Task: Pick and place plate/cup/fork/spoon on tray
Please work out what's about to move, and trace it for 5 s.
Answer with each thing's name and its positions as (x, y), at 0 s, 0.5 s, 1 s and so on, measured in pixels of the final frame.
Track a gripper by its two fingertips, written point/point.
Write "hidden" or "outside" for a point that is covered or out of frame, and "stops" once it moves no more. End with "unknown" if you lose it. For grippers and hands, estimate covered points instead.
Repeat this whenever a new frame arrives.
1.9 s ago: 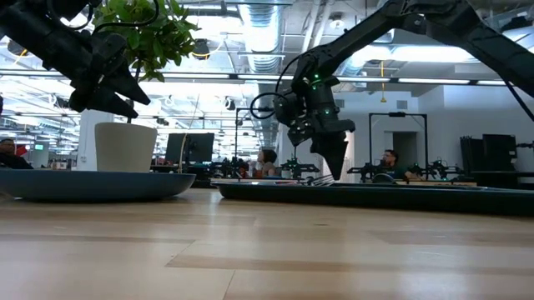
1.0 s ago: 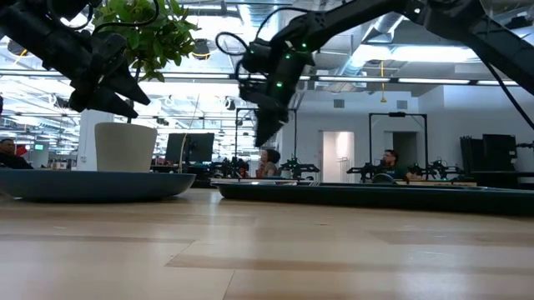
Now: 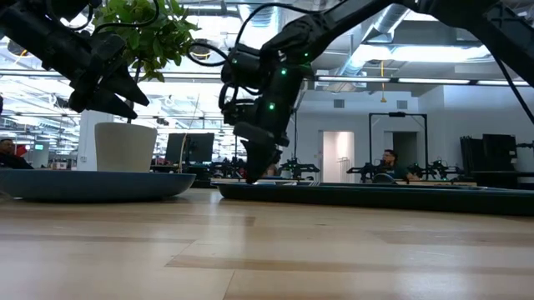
right gripper: (249, 183)/(254, 181) (255, 185)/(260, 183) (262, 186)/(267, 185) (258, 187)/(263, 185) (242, 156)/(248, 155) (228, 166)/(233, 163) (231, 178)/(239, 176) (230, 184)/(236, 182) stops

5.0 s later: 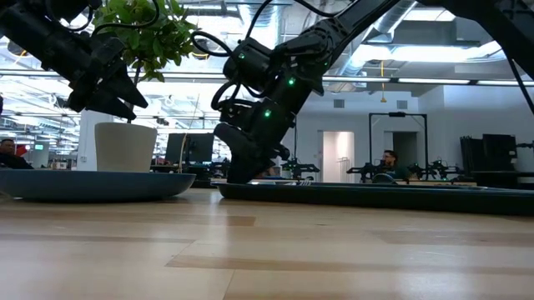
right gripper: (229, 187)/(236, 185) (241, 186)/(247, 184) (241, 183)/(245, 182) (242, 182)/(245, 180) (244, 184)/(248, 183) (248, 187)/(253, 185) (250, 186)/(255, 184) (256, 183)/(261, 181) (266, 183)/(272, 181) (275, 185)/(281, 183) (275, 179)/(279, 177)

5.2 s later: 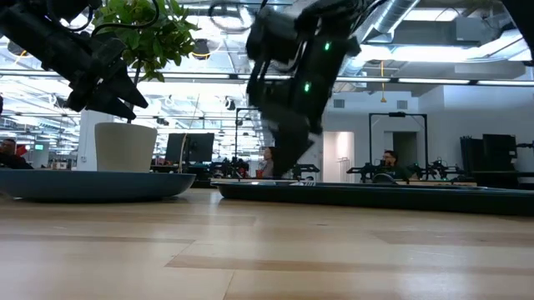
left gripper: (134, 118)/(147, 106) (129, 125)/(137, 112) (125, 151)/(133, 137) (131, 153)/(132, 135) (128, 158)/(132, 145) (125, 170)/(135, 164) (147, 137)/(152, 133) (144, 109)/(148, 105) (121, 114)/(132, 113) (113, 147)/(125, 140) (114, 184)/(125, 165)
right gripper: (275, 177)/(279, 174) (298, 93)/(293, 87) (313, 72)/(307, 65) (322, 63)/(315, 54) (317, 50)/(310, 39) (312, 38)/(304, 24) (311, 37)/(303, 20) (311, 20)/(305, 9) (310, 10)/(304, 4) (306, 28)/(300, 20) (303, 55)/(296, 43)

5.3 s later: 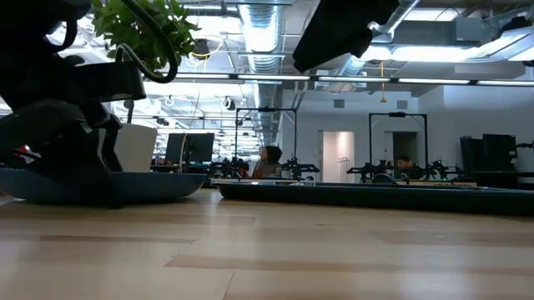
blue plate: (98, 187) (108, 174) (113, 141) (144, 94) (195, 70) (257, 43) (299, 27) (299, 33) (295, 54) (293, 54) (291, 56)
left gripper: (115, 207)/(125, 180) (126, 179)/(130, 162) (131, 131)/(134, 117) (167, 64)/(165, 51) (217, 43)/(214, 31) (260, 19)/(258, 11) (279, 12)/(277, 1) (276, 30)/(276, 16) (279, 61)/(277, 42) (281, 62)/(280, 43) (284, 63)/(282, 43)
right gripper: (300, 72)/(294, 57) (308, 74)/(301, 58) (346, 63)/(340, 49) (418, 29)/(413, 19) (446, 19)/(442, 10) (450, 27)/(442, 18) (452, 28)/(444, 20) (420, 36)/(409, 26) (393, 51)/(381, 43) (375, 60)/(366, 48) (453, 37)/(449, 25)

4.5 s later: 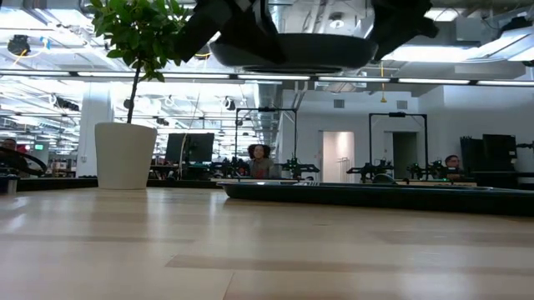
blue plate: (293, 54) (291, 56) (290, 58) (295, 63) (296, 69) (310, 55) (335, 85) (360, 114) (399, 139) (438, 163) (448, 173)
left gripper: (281, 62)/(280, 43) (284, 63)/(282, 43) (285, 63)/(282, 43) (286, 71)/(284, 51) (285, 77)/(283, 56) (302, 66)/(300, 45) (303, 57)/(305, 43) (305, 47)/(311, 42) (296, 49)/(309, 42) (288, 50)/(307, 43) (286, 51)/(306, 43)
right gripper: (375, 60)/(366, 48) (453, 37)/(449, 25) (415, 64)/(408, 47) (381, 76)/(370, 47) (363, 85)/(362, 67) (360, 85)/(363, 75) (387, 108)/(387, 100) (414, 131)/(411, 124) (450, 146)/(446, 139) (485, 162)/(481, 154) (493, 172)/(489, 164)

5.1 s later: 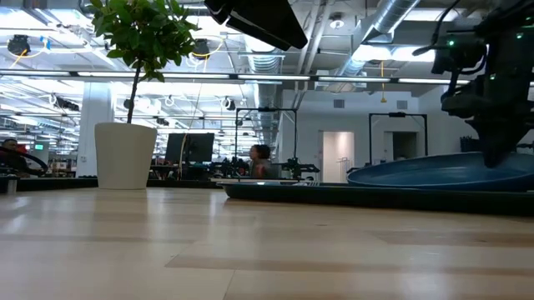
right gripper: (493, 173)/(489, 166) (494, 177)/(490, 169) (501, 183)/(478, 175) outside outside outside outside outside outside outside outside

